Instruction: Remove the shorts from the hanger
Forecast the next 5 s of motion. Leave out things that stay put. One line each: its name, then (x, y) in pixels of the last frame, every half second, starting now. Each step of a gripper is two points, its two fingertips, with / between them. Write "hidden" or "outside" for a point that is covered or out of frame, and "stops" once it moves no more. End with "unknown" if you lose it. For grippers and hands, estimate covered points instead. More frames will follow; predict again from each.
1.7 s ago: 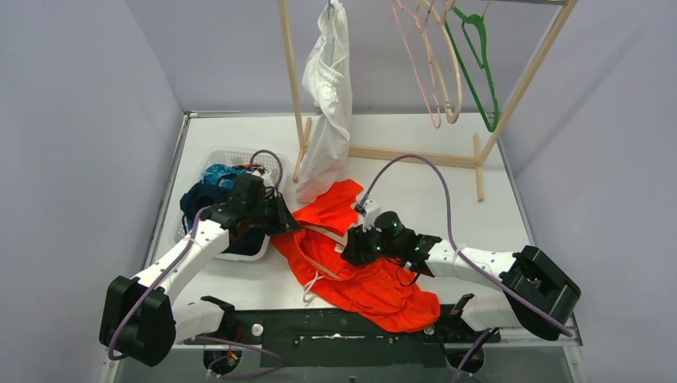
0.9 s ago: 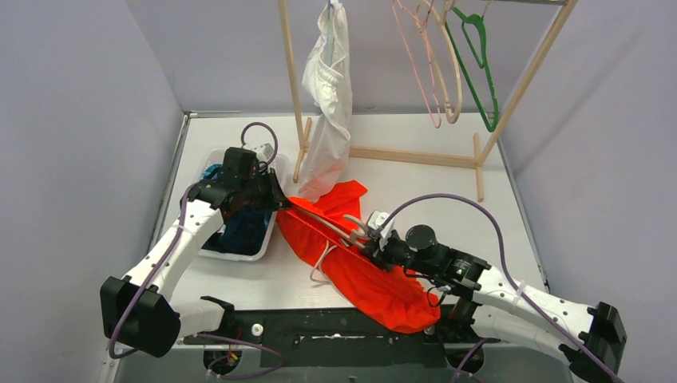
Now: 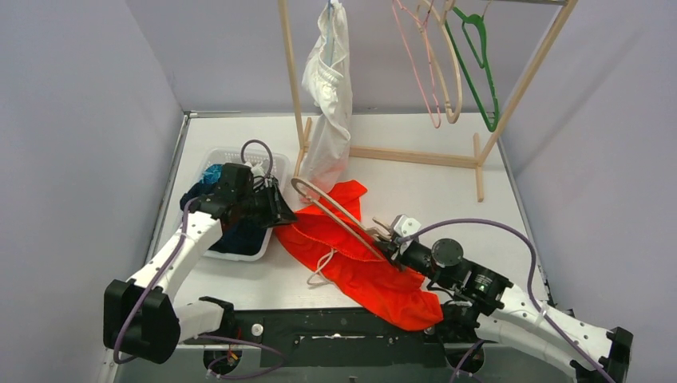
beige hanger: (347, 224) (342, 220) (334, 220) (327, 220) (323, 221) (314, 217) (281, 202) (289, 202) (294, 202) (305, 187) (340, 148)
robot's left gripper: (291, 221)/(296, 219) (302, 228)/(312, 220) (320, 226)/(327, 217) (316, 224)/(320, 220) (315, 224)/(316, 223) (303, 220)/(304, 218) (266, 206)/(266, 205) (276, 210)/(277, 208) (284, 213)/(284, 211) (281, 207)/(284, 192) (285, 193)/(293, 185)
robot's right gripper: (374, 240)/(375, 238) (366, 235)/(367, 234) (355, 239)/(356, 238) (349, 238)/(350, 237) (345, 236)/(346, 235) (342, 240)/(353, 226) (353, 241)/(366, 227) (357, 244)/(369, 232) (357, 236)/(357, 235) (362, 233)/(363, 232) (397, 208)/(398, 207)

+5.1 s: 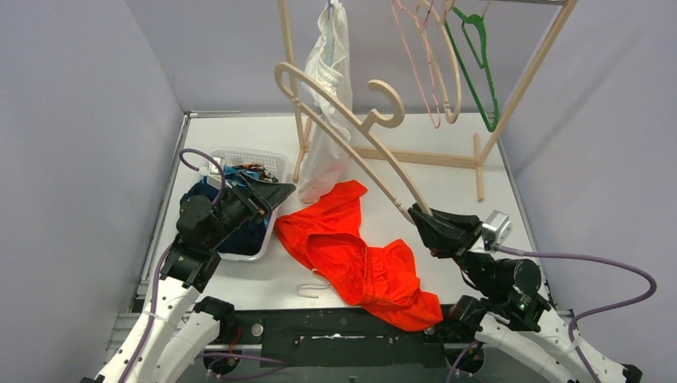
beige hanger: (352, 135) (417, 117) (406, 121) (396, 105) (392, 72) (392, 51) (399, 47) (399, 53) stops
robot's left gripper: (285, 193)/(293, 185) (286, 195)/(295, 187) (287, 198)/(297, 188) (288, 199)/(298, 189) (289, 201)/(300, 190) (290, 202)/(300, 191) (291, 203)/(301, 192) (295, 213)/(308, 202) (306, 242)/(326, 234) (309, 277)/(327, 266) (327, 272)/(343, 262)
robot's right gripper: (410, 204)/(411, 203) (445, 196)/(446, 196) (426, 176)/(428, 175) (410, 155)/(411, 155) (405, 124)/(406, 124) (407, 97)/(408, 97) (404, 97)/(409, 97) (400, 125)/(429, 124) (396, 187)/(419, 188) (375, 239)/(387, 243) (353, 255)/(354, 255)

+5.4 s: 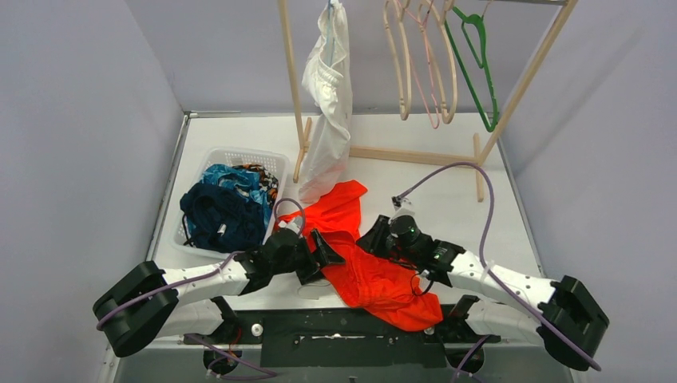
orange shorts: (359, 260) (359, 260) (359, 261) (359, 261) (359, 254) (357, 234) (347, 247) (347, 250) (354, 246) (308, 232) (251, 185)
robot's left gripper: (327, 271)/(343, 260) (329, 267)/(345, 257) (328, 269)/(345, 258) (323, 264)/(337, 254) (342, 259)/(342, 259) (327, 188)/(328, 188) (342, 265)/(343, 265) (318, 245)/(343, 254) (347, 257)/(348, 258) (295, 230)/(299, 231) (230, 187)/(235, 186)
robot's right gripper: (359, 241)/(362, 242) (369, 249)/(370, 249) (338, 259)/(338, 259) (354, 250)/(356, 250) (404, 239)/(407, 241) (407, 244)/(411, 247) stops

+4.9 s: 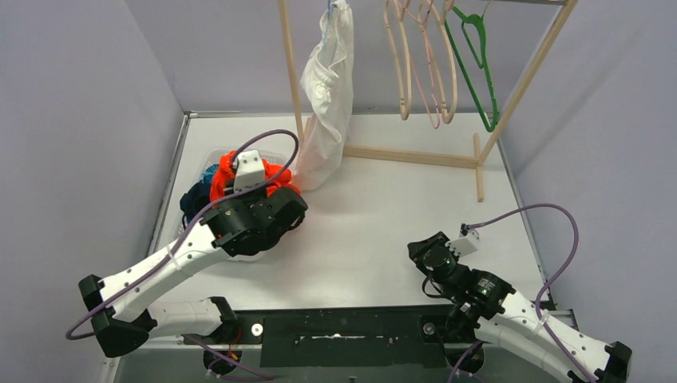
orange shorts: (254, 184) (233, 191) (238, 178) (243, 188) stops
robot's left gripper: (237, 192)/(243, 191) (196, 170)/(202, 168) (243, 174)/(248, 173) (239, 195)/(243, 193) (229, 194)/(246, 186) (227, 191)/(240, 185) (241, 196)/(252, 191) (226, 202)/(248, 193) (216, 201)/(239, 190) stops
robot's right gripper: (411, 245)/(416, 250) (411, 245)/(415, 250) (411, 245)/(416, 250) (404, 244)/(412, 249) (392, 238)/(404, 243) (387, 231)/(401, 238) (379, 233)/(396, 237) (338, 220)/(362, 212) (315, 136)/(347, 131) (306, 88)/(337, 88) (311, 85)/(328, 85)

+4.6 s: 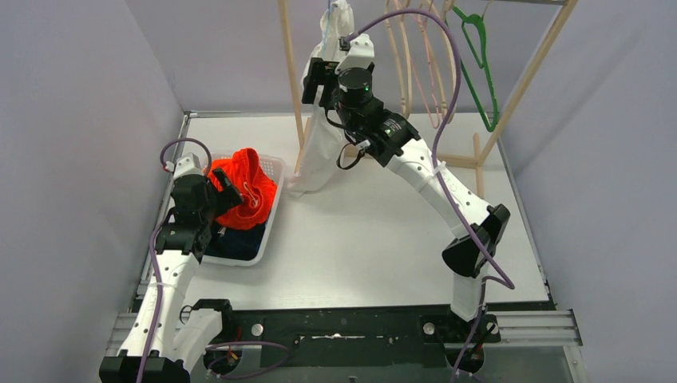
white shorts: (326, 100) (326, 99) (339, 100) (351, 103) (342, 140) (351, 195) (358, 234) (360, 236) (361, 238) stops
blue wire hanger: (331, 48) (331, 44) (341, 36) (347, 41) (336, 77) (342, 156) (345, 213) (345, 221) (348, 228) (351, 234) (353, 238)
robot's left gripper: (211, 201)/(235, 189) (212, 200)/(236, 189) (213, 200)/(237, 189) (213, 200)/(237, 189) (213, 200)/(236, 189) (225, 200)/(247, 188) (290, 196)/(311, 193) (312, 212)/(316, 212) (313, 239)/(313, 239) stops
robot's right gripper: (306, 81)/(336, 82) (319, 84)/(329, 84) (345, 78)/(347, 78) (351, 74)/(352, 74) (350, 127)/(352, 126) (377, 205)/(378, 204) (374, 251)/(375, 250) (371, 254)/(372, 253) (362, 262)/(376, 255) (361, 237)/(379, 238) (351, 231)/(359, 232)

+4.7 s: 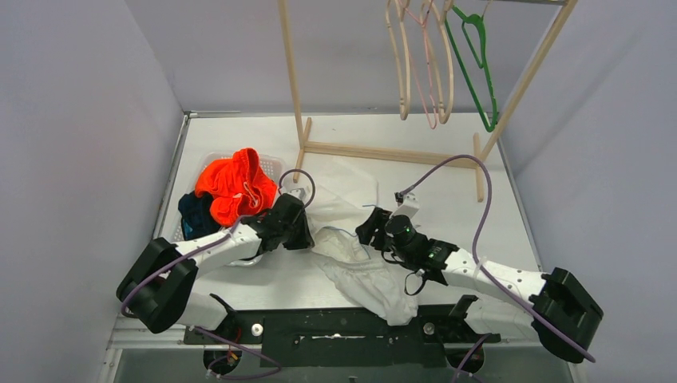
blue wire hanger: (353, 237) (353, 239) (353, 241) (356, 243) (359, 246) (362, 246) (365, 244) (362, 247) (360, 253) (358, 253) (362, 242)
robot's left gripper: (311, 243)/(311, 243) (310, 239)/(310, 239) (303, 228)/(315, 227) (293, 229)/(307, 229) (299, 231)/(317, 234) (302, 230)/(304, 230) (298, 228)/(316, 232) (311, 235)/(322, 236) (304, 237)/(309, 238) (298, 230)/(298, 230) (299, 233)/(305, 232)
robot's right gripper: (360, 229)/(374, 232) (347, 230)/(347, 230) (340, 241)/(341, 241) (347, 250)/(347, 250) (352, 248)/(353, 248) (354, 254)/(354, 254) (358, 247)/(359, 247) (351, 252)/(352, 252) (354, 253)/(355, 253) (358, 266)/(358, 266) (366, 244)/(366, 243)

